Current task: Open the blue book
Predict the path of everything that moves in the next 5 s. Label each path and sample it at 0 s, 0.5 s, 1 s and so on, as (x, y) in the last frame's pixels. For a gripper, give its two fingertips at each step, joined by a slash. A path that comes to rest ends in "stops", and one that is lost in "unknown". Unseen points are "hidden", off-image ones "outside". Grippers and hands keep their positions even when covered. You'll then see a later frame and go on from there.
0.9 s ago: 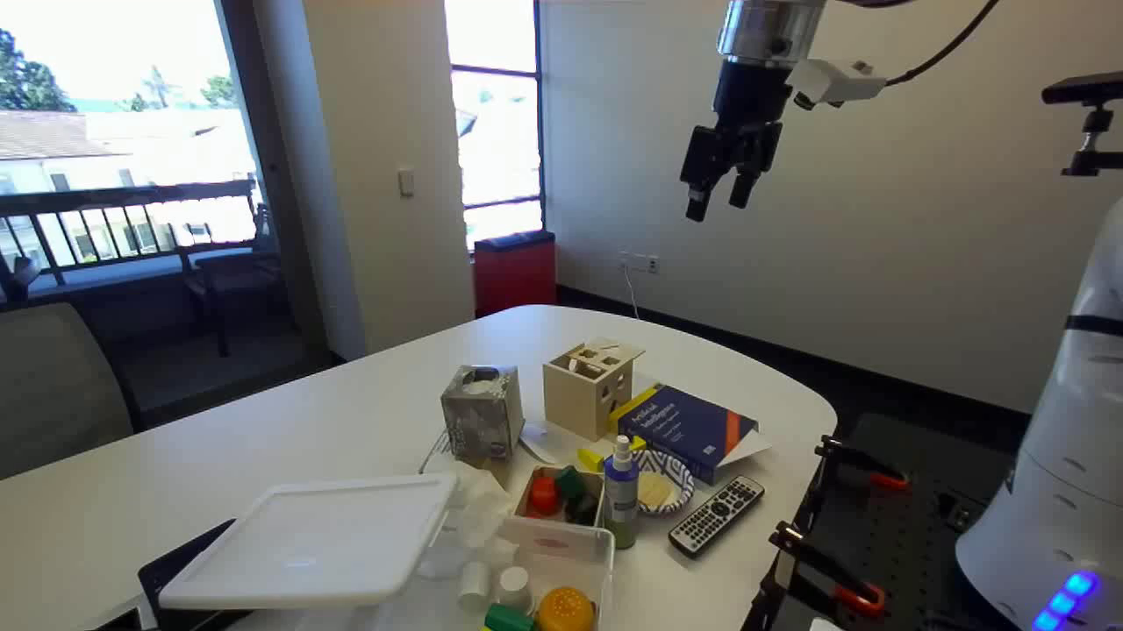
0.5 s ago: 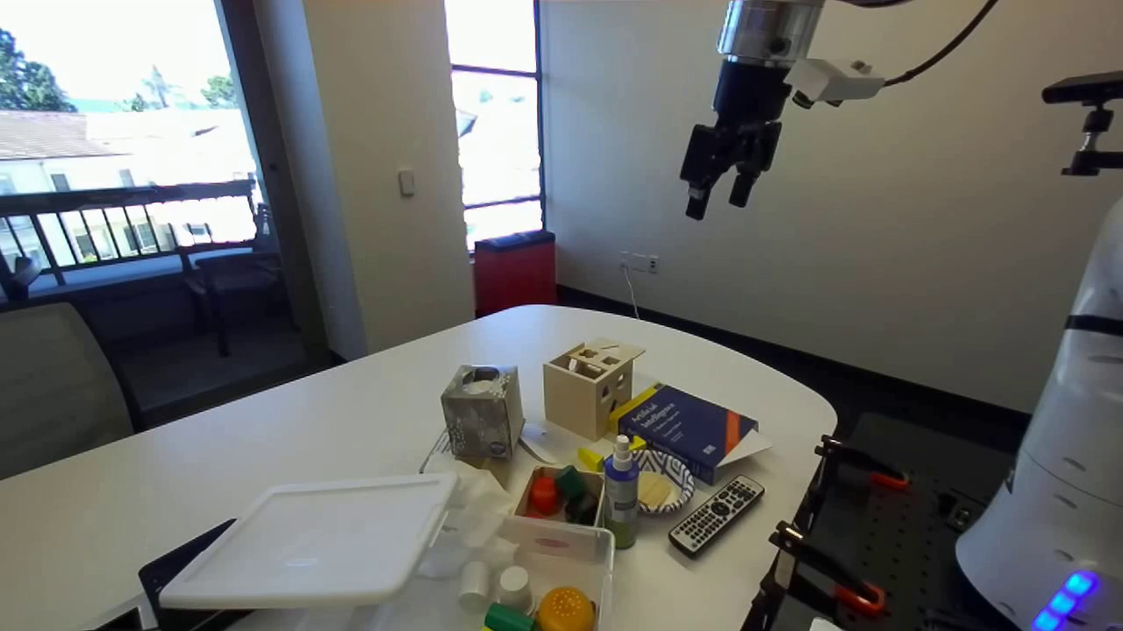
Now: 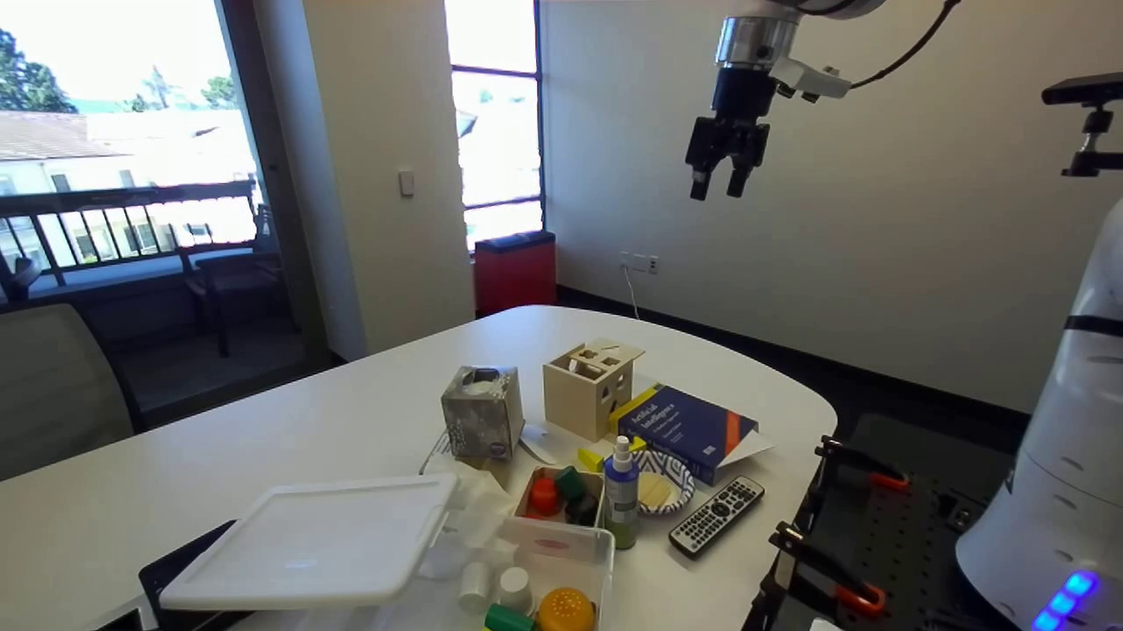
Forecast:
gripper: (730, 196)/(698, 199) (721, 232)/(697, 226) (727, 284)/(705, 277) (731, 336)/(708, 326) (731, 381)/(704, 370) (729, 402)/(701, 391) (732, 412)/(704, 401) (728, 409)/(700, 397) (727, 407)/(700, 394) (719, 402)/(692, 387) (711, 393)/(688, 376)

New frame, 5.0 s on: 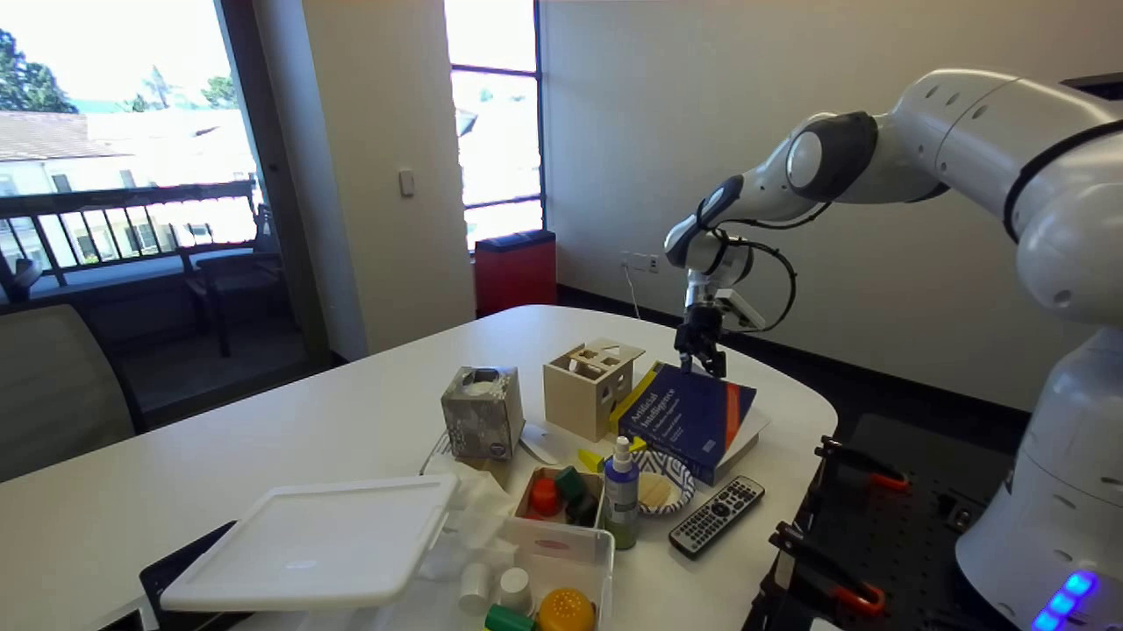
gripper: (711, 393)/(688, 376) (709, 381)/(691, 360) (716, 400)/(700, 375) (708, 443)/(694, 426) (684, 452)/(676, 444) (676, 433)/(672, 428) (646, 416)/(642, 425) (639, 415)/(634, 432) (631, 416)/(622, 436) (639, 430)/(627, 447) (651, 441)/(636, 452)

